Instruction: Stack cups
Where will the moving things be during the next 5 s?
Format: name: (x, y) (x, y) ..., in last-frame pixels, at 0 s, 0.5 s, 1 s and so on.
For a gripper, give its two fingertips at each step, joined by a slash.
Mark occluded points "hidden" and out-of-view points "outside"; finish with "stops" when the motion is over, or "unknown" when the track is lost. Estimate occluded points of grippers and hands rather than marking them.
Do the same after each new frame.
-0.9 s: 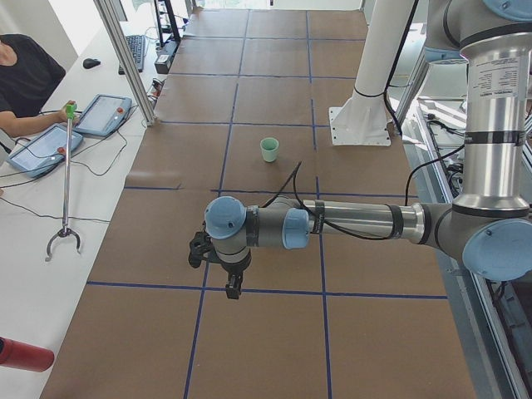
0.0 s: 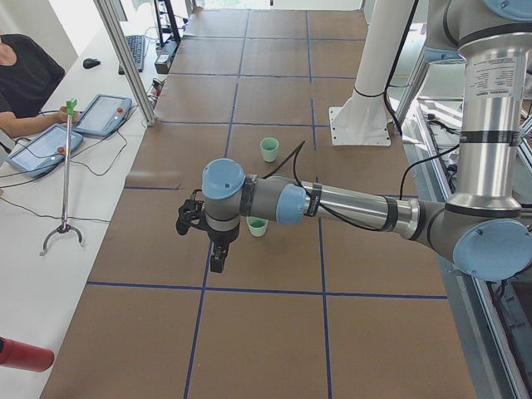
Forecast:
light green cup: (258, 224) (258, 224) (258, 224) (258, 224) (258, 224) (258, 222) (258, 220) (261, 194) (263, 164) (266, 134) (267, 131)
robot's left gripper: (219, 268)/(227, 240) (230, 248)/(233, 221) (252, 240)/(251, 216) (254, 242)/(255, 220) (255, 242)/(256, 220) (257, 241)/(258, 224) (258, 229)/(258, 228) (258, 206)/(258, 205) (257, 173)/(257, 172) (267, 141)/(267, 140) (272, 134)/(272, 134)

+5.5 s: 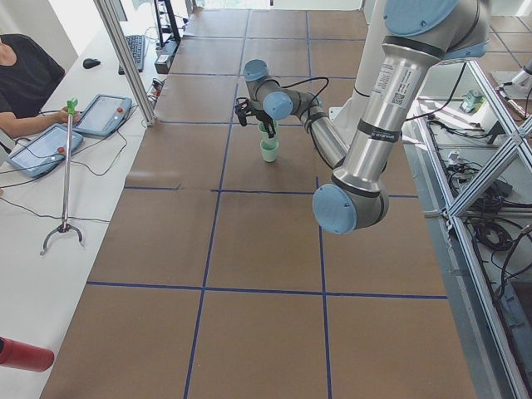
light green cup: (268, 132) (266, 134) (265, 136) (267, 139) (268, 143) (270, 147) stops
robot's left gripper: (271, 138)/(271, 137) (269, 139)/(268, 139) (268, 140)/(268, 139) (267, 142)/(267, 142) (267, 145)/(265, 138) (262, 142)/(259, 125) (234, 165)/(238, 146) (203, 228)/(215, 206) (213, 284)/(224, 256) (227, 298)/(234, 268) (230, 295)/(233, 265)

